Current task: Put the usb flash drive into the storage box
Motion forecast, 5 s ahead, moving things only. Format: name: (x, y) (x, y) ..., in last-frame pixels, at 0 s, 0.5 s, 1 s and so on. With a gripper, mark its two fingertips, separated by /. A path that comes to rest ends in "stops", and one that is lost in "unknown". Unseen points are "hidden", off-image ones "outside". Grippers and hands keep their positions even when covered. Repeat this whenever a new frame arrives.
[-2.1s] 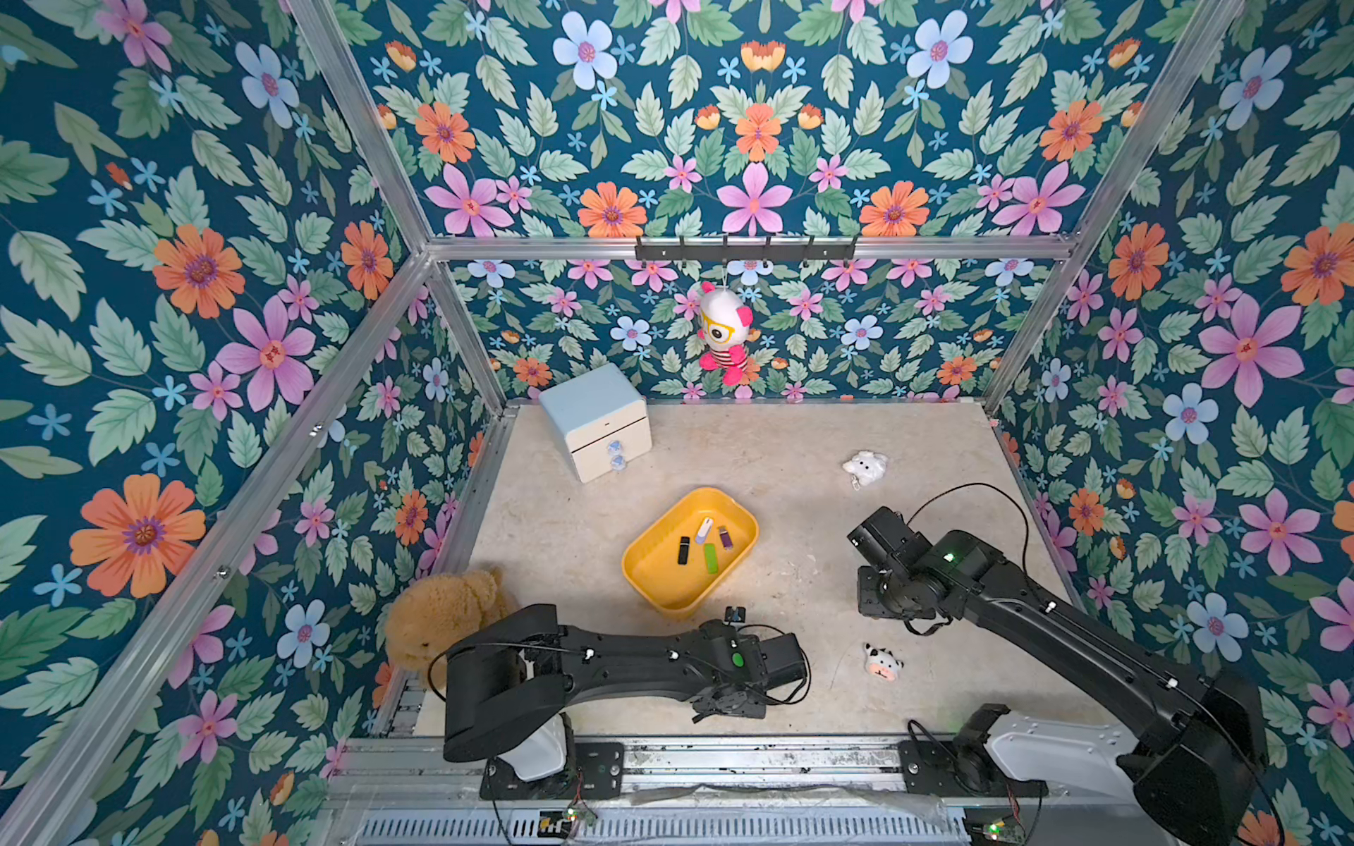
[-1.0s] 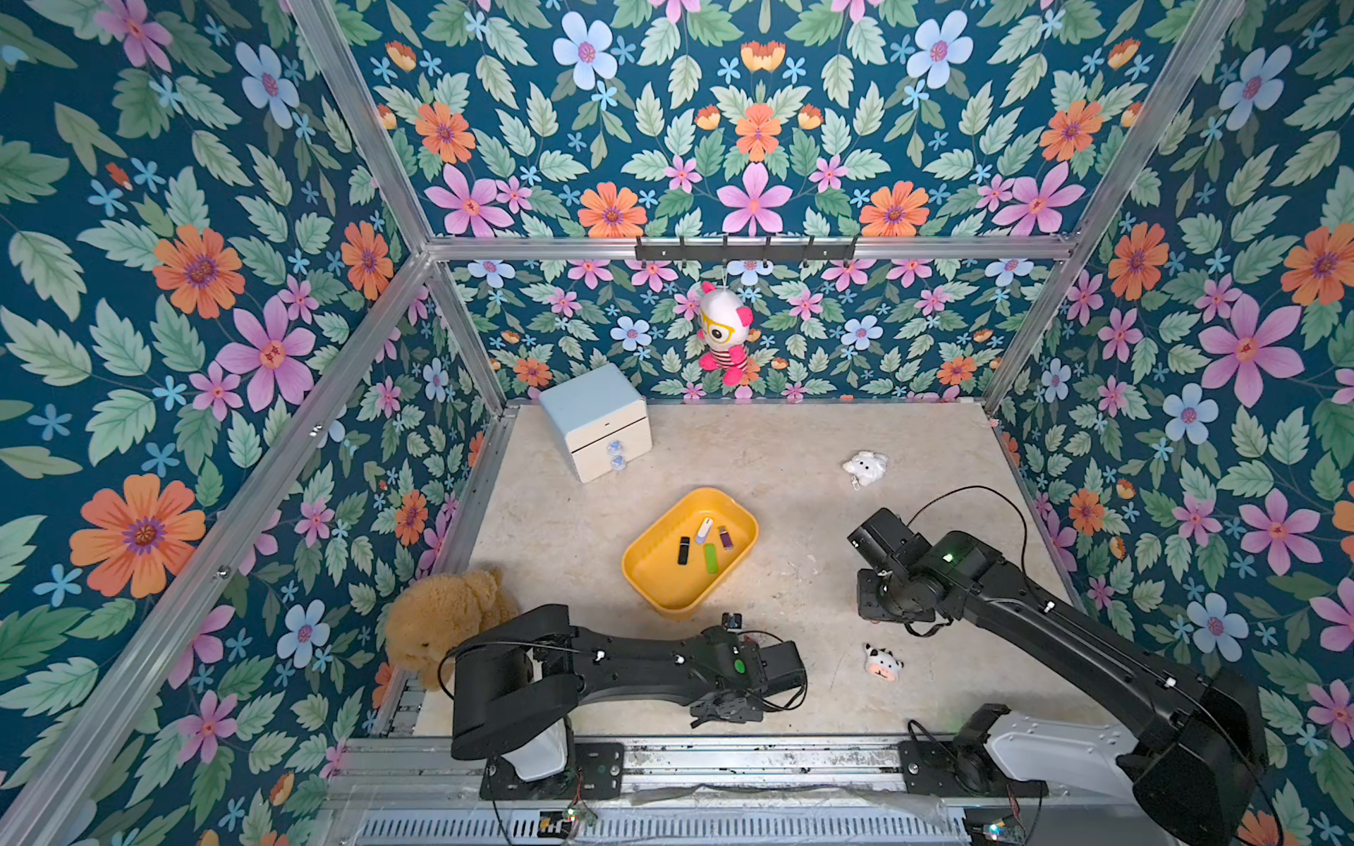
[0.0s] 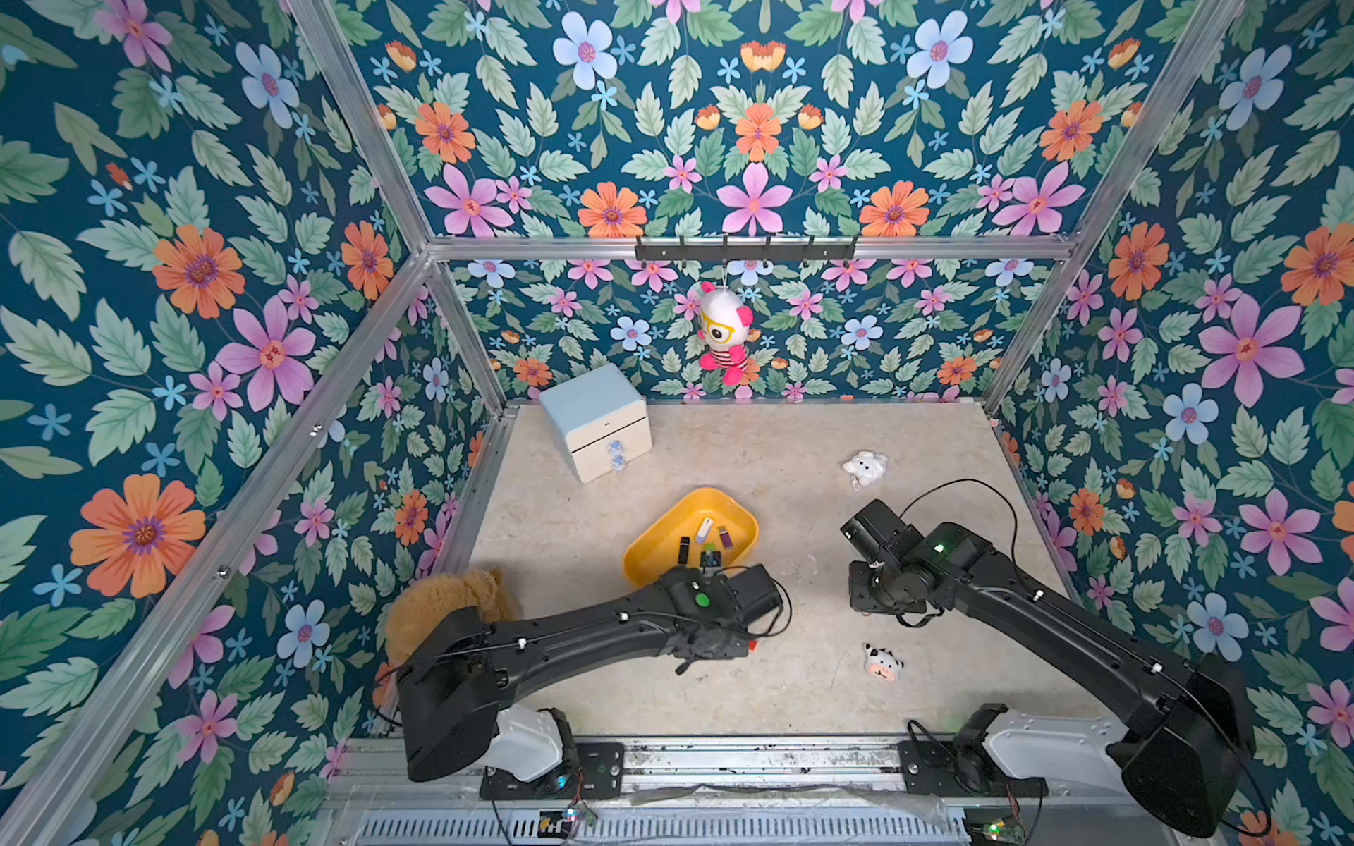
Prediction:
dark red usb flash drive: hidden (848, 580) (836, 571) (841, 573) (843, 575) (844, 575) (844, 575) (843, 574) (823, 567) (758, 556) (694, 559)
robot's left gripper: (712, 640)/(722, 640) (665, 576)/(675, 575) (687, 552)/(696, 552) (692, 559)/(701, 559) (692, 562)/(700, 562) (692, 563)/(701, 564) (693, 560)/(703, 560) (686, 568)/(704, 569) (682, 524)/(708, 524) (597, 522)/(636, 515) (556, 545)/(597, 529)
robot's right gripper: (861, 597)/(869, 598) (840, 570)/(848, 570) (833, 564)/(841, 564) (839, 566)/(846, 566) (839, 568)/(847, 568) (840, 570)/(847, 570) (839, 569)/(847, 570) (839, 570)/(847, 570) (826, 562)/(833, 562) (752, 544)/(758, 544) (691, 555)/(698, 553)

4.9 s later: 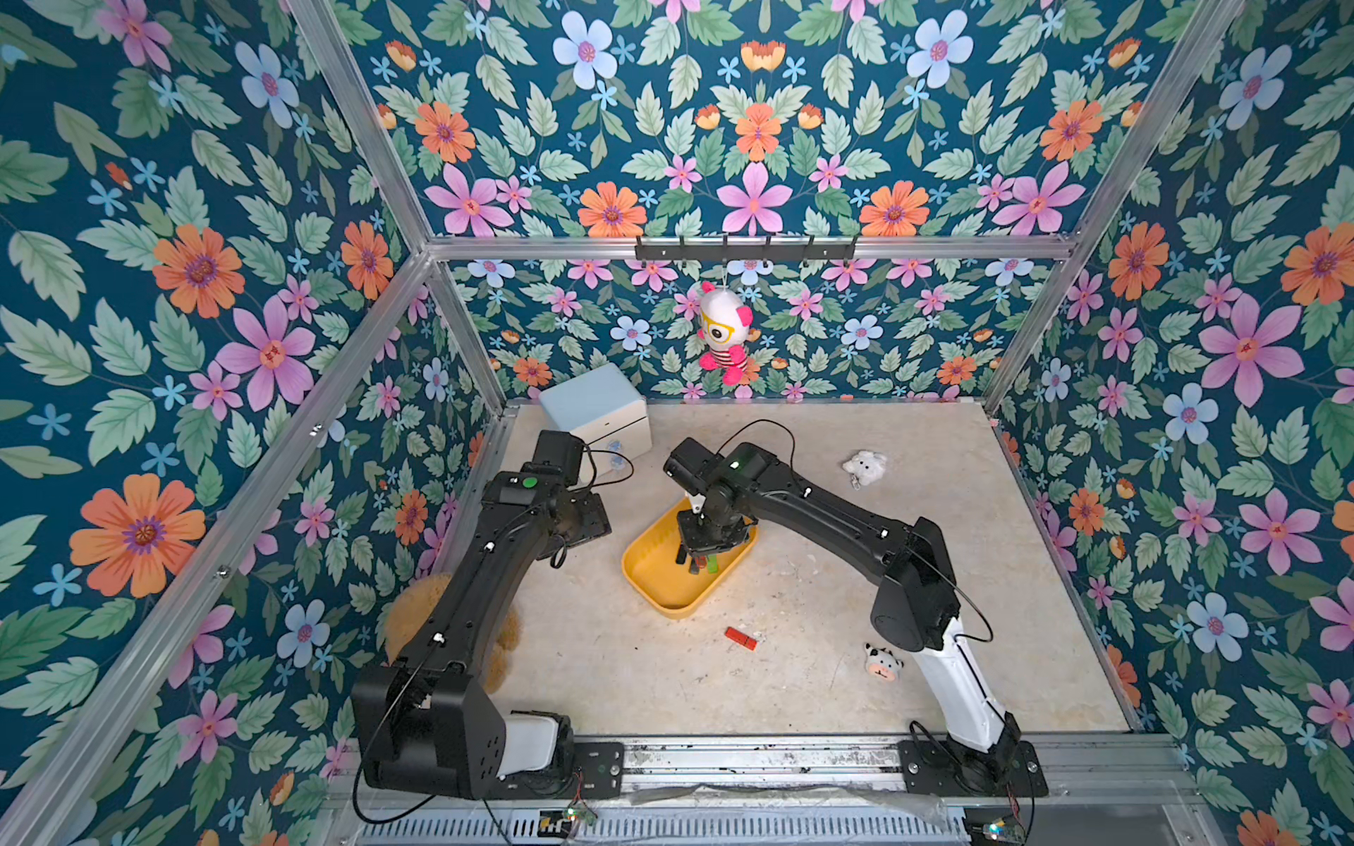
dark red usb flash drive: (696, 556) (681, 577) stops
robot's right gripper: (696, 551)/(703, 550) (675, 578)/(681, 576) (674, 585)/(680, 584) (678, 587)/(684, 585) (673, 587)/(691, 583) (671, 546)/(704, 537) (731, 620)/(769, 598) (715, 640)/(745, 617) (720, 653)/(748, 632) stops

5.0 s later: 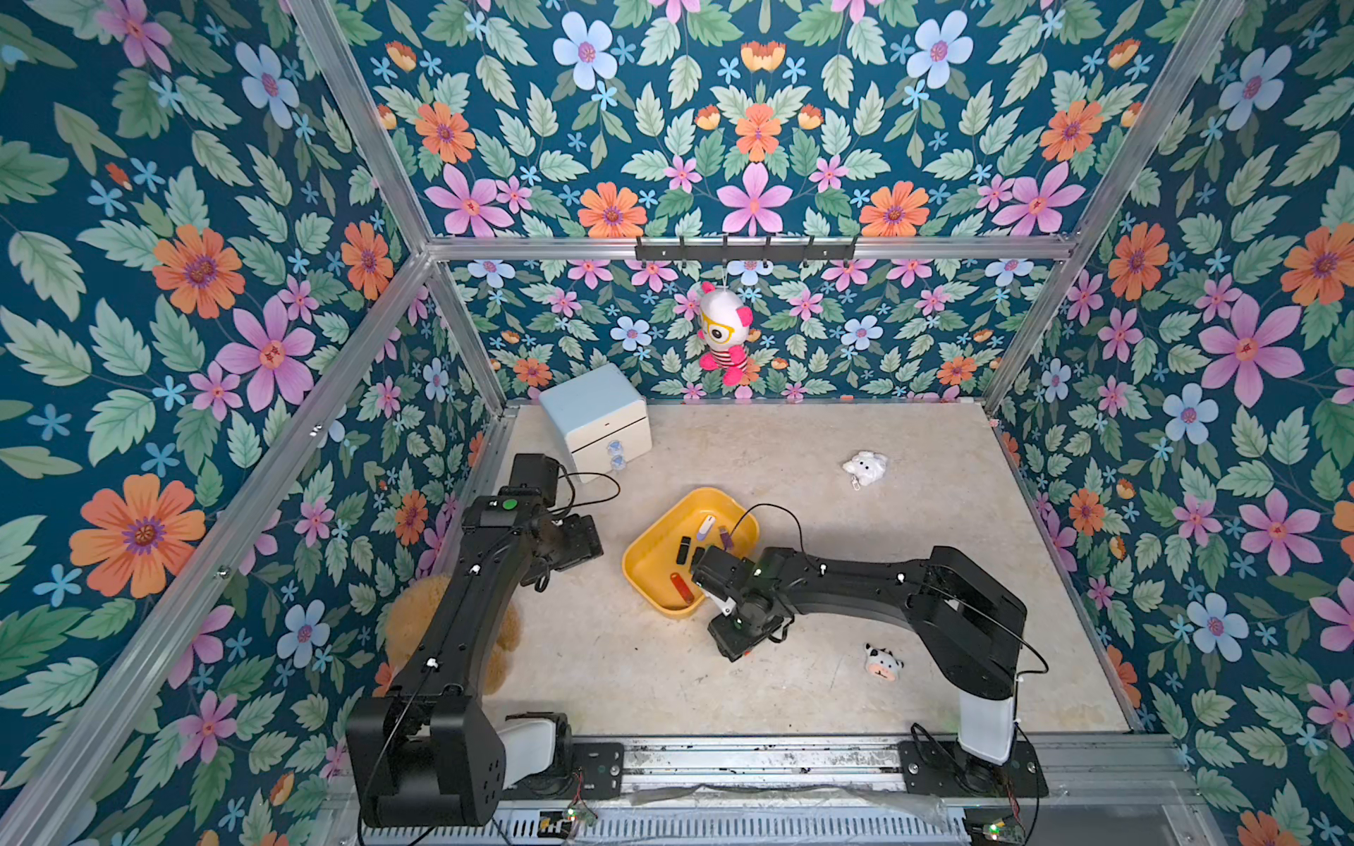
bright red usb flash drive: (738, 641) hidden hidden hidden hidden hidden hidden (658, 565) stops
robot's right gripper: (724, 651)/(749, 633) (729, 646)/(752, 629) (731, 645)/(747, 632) (735, 642)/(738, 640) (729, 645)/(734, 641) (705, 602)/(711, 598) (665, 564)/(670, 561) (655, 563)/(660, 560) (654, 564)/(658, 561) (650, 573)/(666, 563) (649, 561)/(671, 547)

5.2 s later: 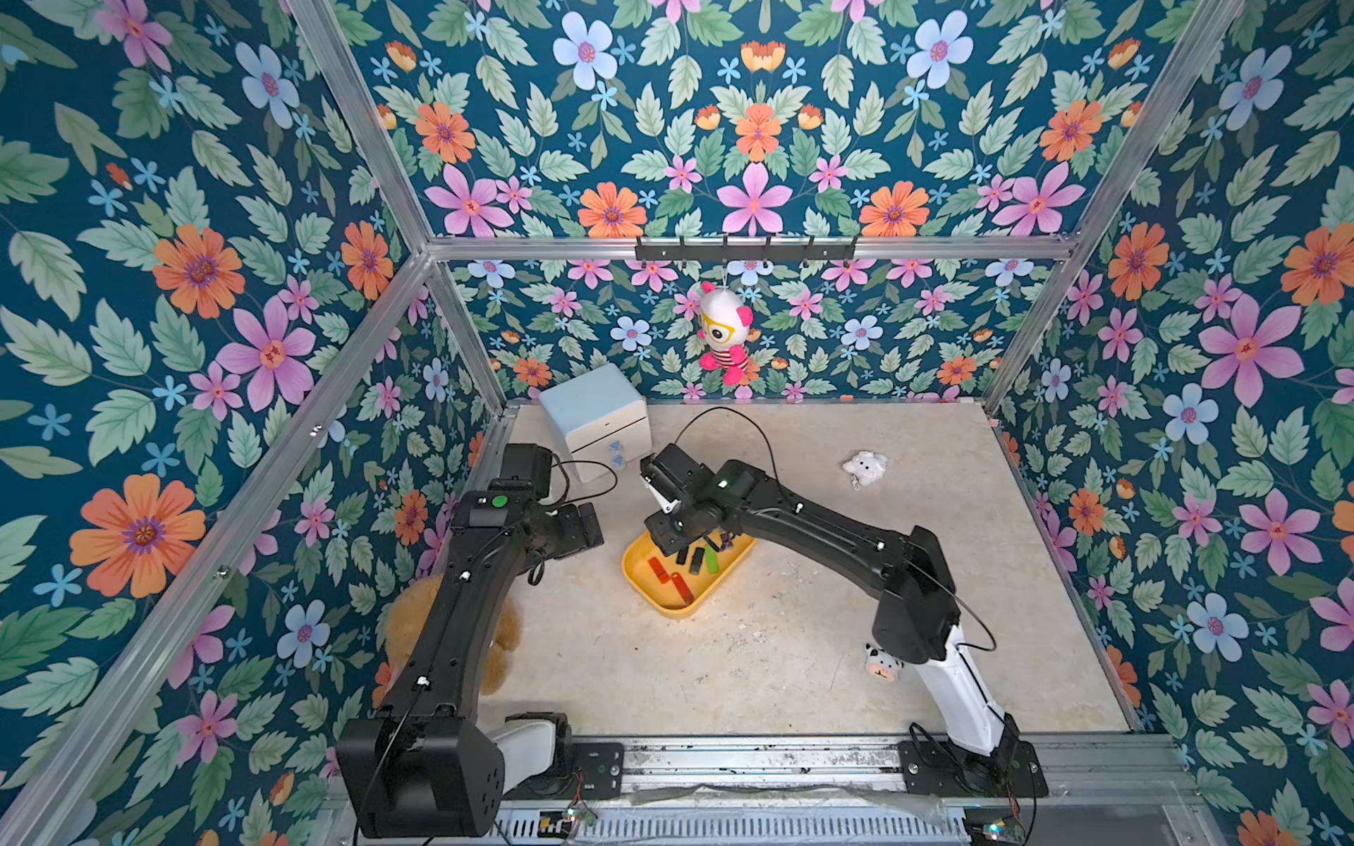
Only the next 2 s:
robot's left gripper: (539, 555)/(595, 535) (529, 530)/(584, 519) (522, 540)/(574, 529) (536, 520)/(587, 513) (532, 518)/(583, 510)
robot's right gripper: (656, 537)/(684, 521) (799, 513)/(856, 499) (910, 523)/(971, 531) (922, 534)/(978, 547) (925, 511)/(980, 524)

